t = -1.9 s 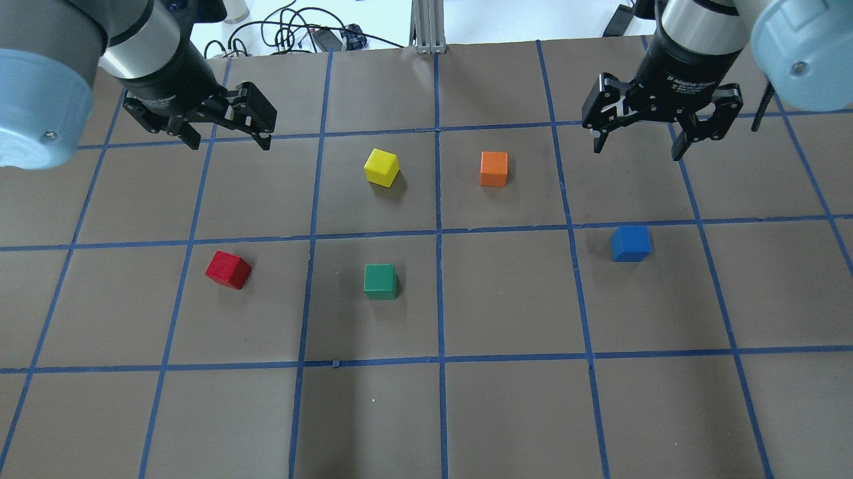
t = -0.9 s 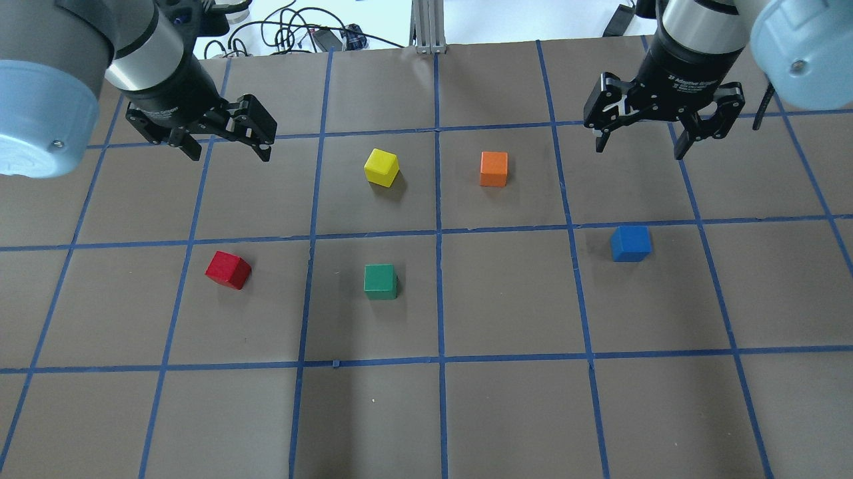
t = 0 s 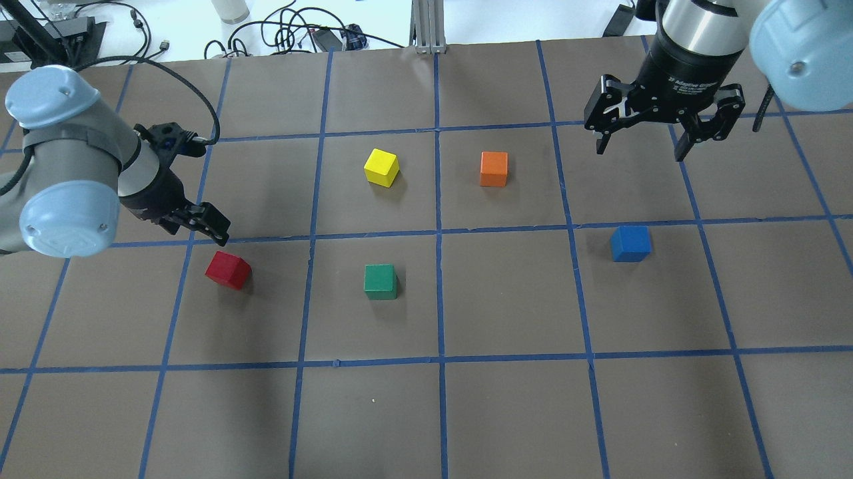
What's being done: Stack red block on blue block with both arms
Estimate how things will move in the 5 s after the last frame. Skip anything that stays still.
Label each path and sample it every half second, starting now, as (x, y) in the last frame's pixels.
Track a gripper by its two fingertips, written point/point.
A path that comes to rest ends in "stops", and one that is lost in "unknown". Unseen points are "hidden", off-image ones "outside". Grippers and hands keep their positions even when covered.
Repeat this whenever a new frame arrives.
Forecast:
red block: (228, 270) (228, 270) (227, 269) (228, 252) (293, 210) (404, 203) (461, 236) (471, 249) stops
robot's left gripper: (179, 230)/(225, 240) (198, 263)/(239, 274) (209, 263)/(241, 271) (215, 249)/(240, 254) (270, 202)/(298, 202) (393, 200)/(422, 198) (456, 238)/(484, 237) (450, 242)/(489, 243) (393, 194)/(443, 189) (285, 152)/(338, 147) (207, 141)/(263, 138)
robot's right gripper: (602, 148)/(674, 155) (602, 146)/(673, 153) (602, 147)/(674, 154) (602, 148)/(673, 155) (602, 149)/(673, 156) (602, 149)/(673, 157) (603, 150)/(674, 157) (603, 150)/(674, 158) (580, 172)/(647, 183) (508, 201)/(566, 218) (470, 222)/(518, 238)

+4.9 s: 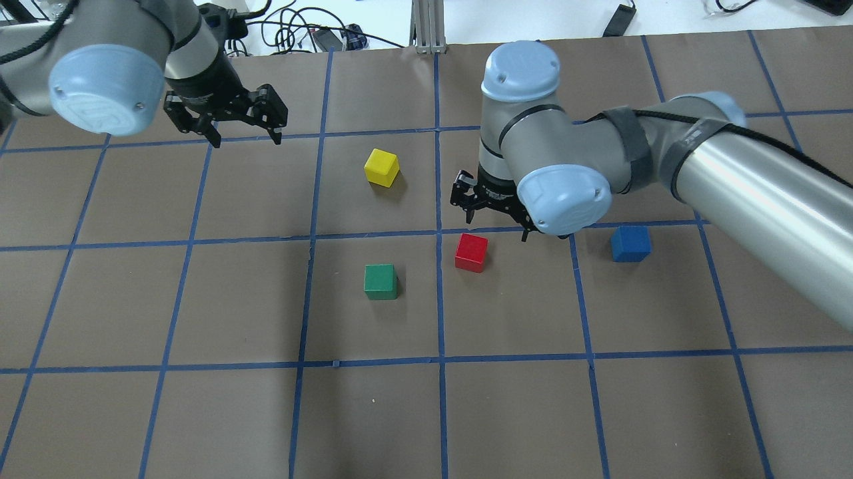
red block: (471, 253) (471, 253) (471, 254) (490, 241) (560, 220) (633, 215) (645, 226) stops
robot's left gripper: (222, 143)/(277, 140) (187, 140)/(245, 138) (180, 143)/(238, 143) stops
robot's right gripper: (475, 218)/(525, 234) (454, 236)/(501, 251) (450, 250)/(494, 263) (472, 245)/(499, 251) (548, 215)/(580, 218) (621, 218)/(654, 219) (627, 229)/(659, 229) (623, 228)/(654, 227) stops

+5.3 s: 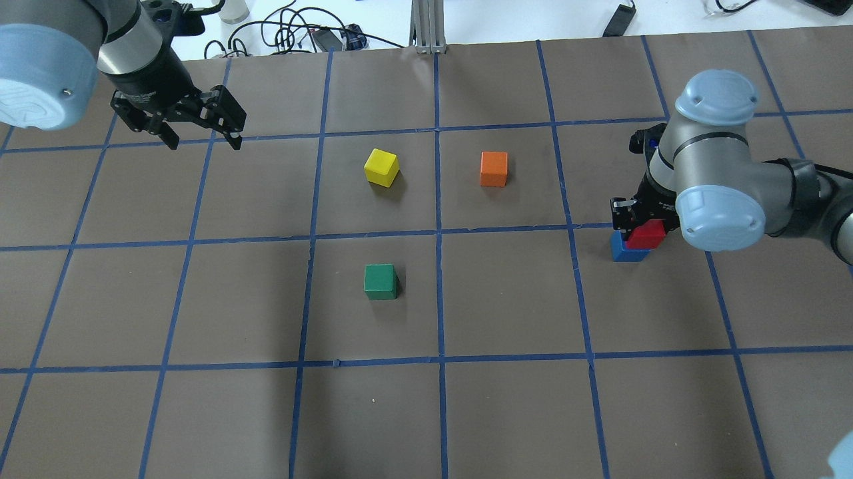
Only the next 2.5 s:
robot's left gripper: (179, 145)/(237, 145) (178, 146)/(236, 146) (179, 141)/(237, 142) (192, 132)/(254, 135) (194, 134)/(259, 138) (194, 136)/(259, 140)
robot's right gripper: (626, 234)/(657, 234) (619, 230)/(672, 230) (631, 183)/(688, 183) (585, 159)/(649, 167) (561, 145)/(629, 152) (555, 127)/(625, 135)

